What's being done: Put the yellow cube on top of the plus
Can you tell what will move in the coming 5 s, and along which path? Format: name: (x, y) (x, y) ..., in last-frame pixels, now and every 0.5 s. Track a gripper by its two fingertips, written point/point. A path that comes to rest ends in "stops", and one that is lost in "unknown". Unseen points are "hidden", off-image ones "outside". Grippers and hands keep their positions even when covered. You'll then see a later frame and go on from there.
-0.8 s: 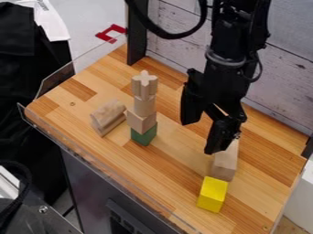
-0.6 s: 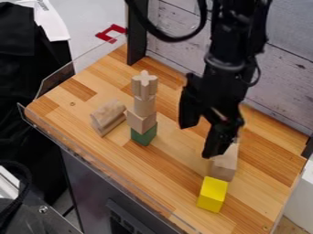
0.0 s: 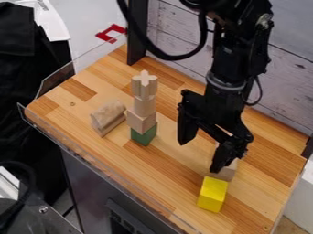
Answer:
yellow cube: (212, 194) (212, 194) (212, 194) (212, 194) (212, 194) (212, 194) (204, 174) (185, 123) (166, 73) (155, 69) (144, 66)
black robot gripper: (185, 142)/(218, 170) (197, 157)/(235, 183) (201, 168)/(243, 191) (197, 174)/(240, 194) (194, 180)/(238, 198) (195, 186)/(233, 201) (188, 169)/(221, 182) (172, 118)/(202, 131) (155, 66)/(183, 79) (144, 63)/(171, 75) (134, 60)/(159, 71)

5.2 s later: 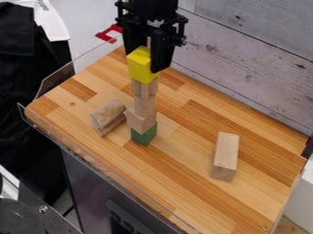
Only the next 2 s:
black robot gripper: (134, 59)/(159, 70) (133, 58)/(159, 70) (132, 64)/(160, 75) (130, 59)/(165, 72) (133, 37)/(175, 50)

